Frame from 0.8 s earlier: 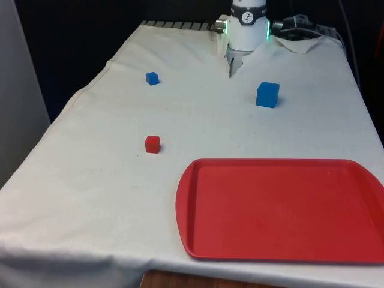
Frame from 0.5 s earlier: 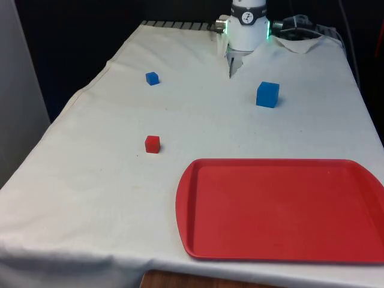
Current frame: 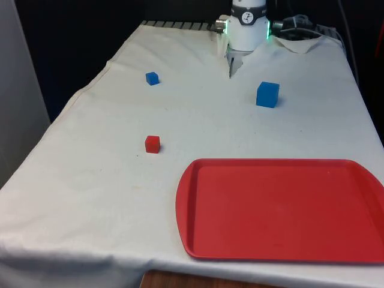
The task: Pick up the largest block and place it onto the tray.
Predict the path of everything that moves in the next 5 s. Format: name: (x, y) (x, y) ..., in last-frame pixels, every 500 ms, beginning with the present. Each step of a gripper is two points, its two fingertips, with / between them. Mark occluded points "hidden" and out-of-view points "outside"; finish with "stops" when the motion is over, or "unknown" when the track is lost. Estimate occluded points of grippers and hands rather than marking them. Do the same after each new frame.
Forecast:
black two-finger gripper: (232, 7)/(277, 8) (242, 22)/(286, 22) (248, 40)/(290, 40) (253, 58)/(293, 58) (251, 71)/(290, 74) (253, 79)/(291, 82) (253, 82)/(289, 85) (249, 94)/(284, 98) (254, 98)/(276, 101) (255, 98)/(277, 101) (256, 93)/(280, 96)

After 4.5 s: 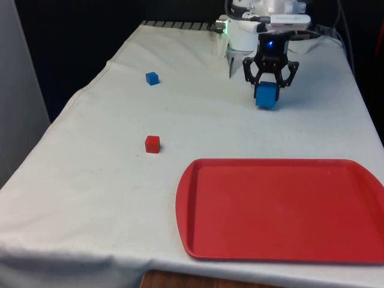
large blue block: (266, 95) (268, 90) (270, 85) (272, 80) (271, 87) (267, 108) (265, 131) (262, 154) (261, 172) (268, 181) (274, 189)
black two-finger gripper: (255, 98)/(277, 101) (256, 93)/(280, 96) (257, 89)/(283, 91) (258, 84)/(286, 86) (256, 91)/(286, 95) (251, 111)/(282, 117) (248, 134)/(279, 141) (246, 158)/(277, 165) (245, 177)/(276, 184) (250, 181)/(284, 189) (254, 182)/(293, 191)

